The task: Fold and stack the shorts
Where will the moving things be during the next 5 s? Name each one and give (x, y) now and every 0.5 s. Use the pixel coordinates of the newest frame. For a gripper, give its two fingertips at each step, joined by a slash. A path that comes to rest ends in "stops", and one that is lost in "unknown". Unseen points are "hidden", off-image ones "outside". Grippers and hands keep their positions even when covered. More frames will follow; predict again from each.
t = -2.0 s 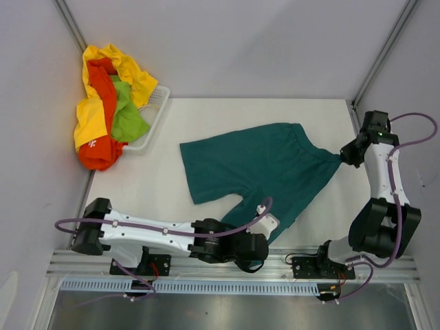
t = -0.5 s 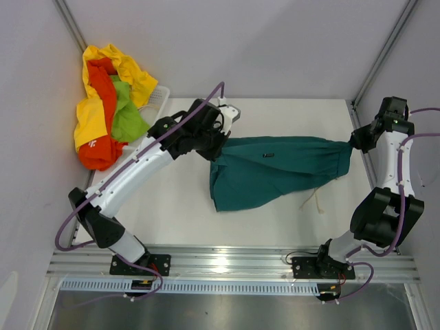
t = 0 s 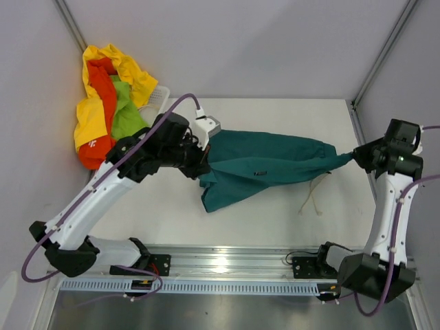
teal shorts: (264, 164) (263, 168) (269, 165) (271, 159) (275, 158) (274, 156) (274, 156) (274, 156) (273, 157) (270, 157) (265, 159)
robot's left gripper: (210, 170)/(210, 170) (214, 151)/(214, 151) (218, 133)/(218, 133) (219, 127)/(219, 127) (201, 116)/(220, 123) (200, 125)/(223, 131) (229, 153)/(249, 159) (239, 167)/(257, 171) (233, 187)/(245, 190) (224, 189)/(231, 190) (213, 191)/(225, 193)
robot's right gripper: (355, 155)/(355, 155) (353, 156)/(353, 156) (352, 154)/(352, 154) (347, 146)/(347, 146) (337, 116)/(344, 136) (335, 140)/(346, 160) (329, 158)/(338, 178) (331, 155)/(337, 174) (330, 151)/(335, 168) (331, 158)/(331, 158) (330, 150)/(330, 150)

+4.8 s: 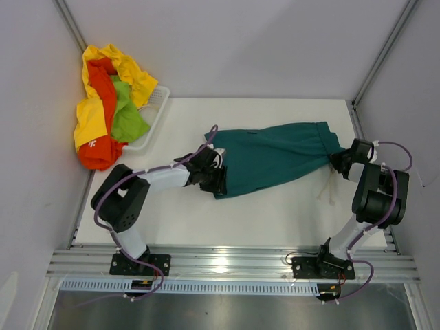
teal shorts: (269, 157) (260, 162) (241, 168) (219, 173) (219, 173) (212, 173) (203, 169) (201, 165) (201, 166) stops
robot's left gripper: (217, 192)/(226, 193) (217, 174)/(231, 176) (237, 152)/(252, 154) (234, 155)/(249, 158) (234, 159)/(249, 163) (240, 162)/(254, 166) (239, 162)/(253, 167) (240, 166)/(252, 172) (241, 168)/(253, 174) (241, 174)/(252, 181) (241, 175)/(253, 183)
robot's right gripper: (330, 156)/(330, 157) (328, 147)/(328, 147) (290, 174)/(299, 181) (290, 171)/(306, 184) (282, 152)/(294, 163) (273, 158)/(282, 163) (273, 168)/(274, 169) (266, 181)/(277, 185) (270, 175)/(283, 184) (268, 167)/(280, 175) (268, 173)/(278, 180)

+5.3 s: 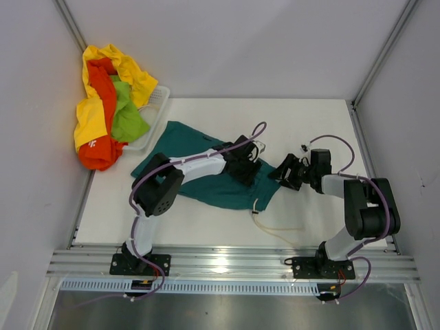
teal shorts: (201, 170) (201, 170) (201, 170) (201, 170) (199, 169) (199, 169) (198, 168) (197, 169) (195, 172) (196, 177) (197, 179)
robot's left gripper: (240, 176)/(251, 184) (241, 166)/(256, 176) (249, 181)/(263, 193) (251, 182)/(265, 195) (256, 188)/(270, 202) (254, 193)/(267, 206) (256, 197)/(259, 199) (250, 199)/(250, 199) (252, 202)/(252, 202) (257, 205)/(257, 205) (260, 210)/(261, 210)
robot's right gripper: (269, 176)/(279, 182) (278, 183)/(287, 189) (276, 183)/(284, 188) (276, 185)/(278, 186) (277, 186)/(277, 186) (277, 186)/(277, 186) (277, 186)/(277, 186) (275, 179)/(275, 179) (274, 179)/(274, 179) (273, 177)/(273, 177) (277, 168)/(281, 172)

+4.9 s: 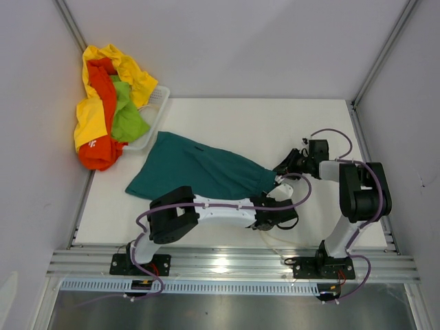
robot's left gripper: (261, 210)/(261, 210) (260, 210)/(261, 211) (260, 210)/(261, 211) (260, 211)/(261, 211) (252, 208)/(267, 218) (250, 197)/(269, 209) (255, 192)/(273, 203) (252, 188)/(268, 198) (255, 187)/(268, 195) (262, 189)/(265, 191) (262, 187)/(264, 189)
robot's right gripper: (274, 170)/(277, 172) (273, 167)/(283, 176) (269, 174)/(279, 182) (271, 180)/(274, 182) (273, 183)/(273, 183) (274, 180)/(274, 180) (274, 178)/(274, 178) (273, 178)/(273, 178) (272, 178)/(272, 178) (273, 177)/(273, 177) (271, 171)/(283, 182)

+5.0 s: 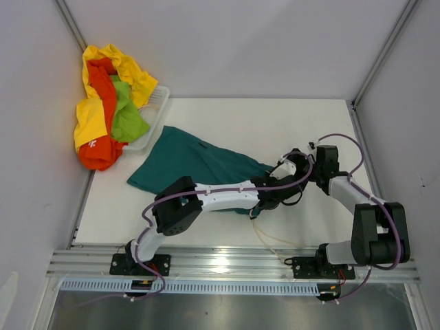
teal shorts: (197, 173) (195, 173) (195, 173) (195, 173) (194, 172) (192, 172) (192, 172) (194, 171) (195, 170) (205, 169) (232, 171)
robot's left gripper: (263, 188)/(265, 189) (262, 187)/(264, 188) (260, 188)/(262, 189) (260, 187)/(262, 188) (261, 185)/(262, 186) (255, 170)/(272, 178) (226, 191)/(233, 193) (234, 190)/(239, 192) (235, 190)/(240, 191) (234, 183)/(244, 185) (225, 165)/(234, 165)
robot's right gripper: (271, 171)/(282, 182) (271, 169)/(283, 181) (264, 166)/(274, 179) (260, 167)/(268, 178) (263, 176)/(263, 176) (263, 177)/(263, 177) (260, 176)/(260, 177) (252, 174)/(260, 181) (253, 181)/(258, 186) (264, 176)/(265, 177) (287, 179)/(289, 179)

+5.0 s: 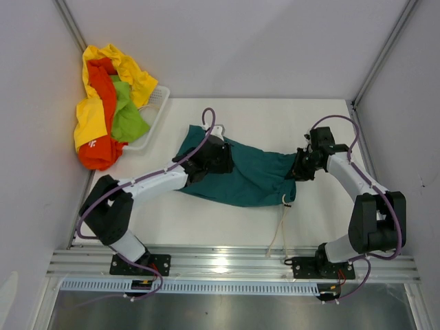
teal shorts: (232, 171) (232, 172) (232, 171) (232, 171) (231, 168) (242, 163) (242, 160) stops
robot's left gripper: (223, 164)/(233, 164) (242, 168)/(242, 168) (249, 164)/(249, 164) (248, 162)/(250, 162) (183, 154)/(190, 151) (177, 173)/(184, 170) (188, 177)/(197, 174) (194, 174)/(205, 170) (186, 177)/(202, 168) (191, 174)/(206, 166) (208, 175)/(208, 175)
robot's right gripper: (287, 179)/(289, 179) (288, 179)/(289, 180) (284, 176)/(285, 176) (280, 166)/(281, 166) (283, 162)/(284, 162) (296, 148)/(298, 148) (284, 140)/(285, 140) (277, 143)/(279, 143) (277, 143)/(279, 143) (277, 145)/(279, 145) (271, 139)/(273, 139)

